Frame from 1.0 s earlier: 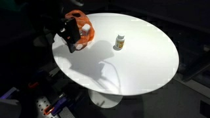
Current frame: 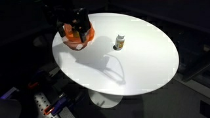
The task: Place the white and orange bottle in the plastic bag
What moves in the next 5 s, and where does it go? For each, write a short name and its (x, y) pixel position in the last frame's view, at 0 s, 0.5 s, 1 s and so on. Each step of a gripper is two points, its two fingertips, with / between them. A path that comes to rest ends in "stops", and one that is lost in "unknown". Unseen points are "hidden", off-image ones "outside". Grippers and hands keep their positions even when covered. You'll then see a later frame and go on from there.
white and orange bottle: (120, 42) (120, 42) (120, 42) (120, 42) (120, 42) (120, 42) (120, 42) (120, 42) (123, 41) (120, 32) (108, 22)
gripper: (83, 42)/(65, 37) (98, 34)/(81, 31) (109, 35)/(96, 32) (114, 37)/(102, 32) (117, 36)/(104, 31) (122, 36)/(111, 31) (127, 40)/(117, 35) (126, 41)/(118, 36) (126, 38)/(122, 35) (123, 29)/(118, 27) (111, 15)/(106, 13)

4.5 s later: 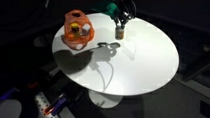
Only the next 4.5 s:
white and orange bottle: (119, 32) (107, 21) (96, 12) (95, 12) (93, 11) (88, 12) (83, 13) (80, 15) (77, 20) (76, 25)
gripper: (123, 28)/(118, 26) (110, 14)/(105, 12) (99, 7)/(93, 5) (98, 8)/(93, 5) (95, 6)/(90, 4) (89, 5)/(83, 3) (85, 7)/(79, 5) (82, 10)/(77, 8) (80, 14)/(74, 12) (82, 13)/(71, 10)

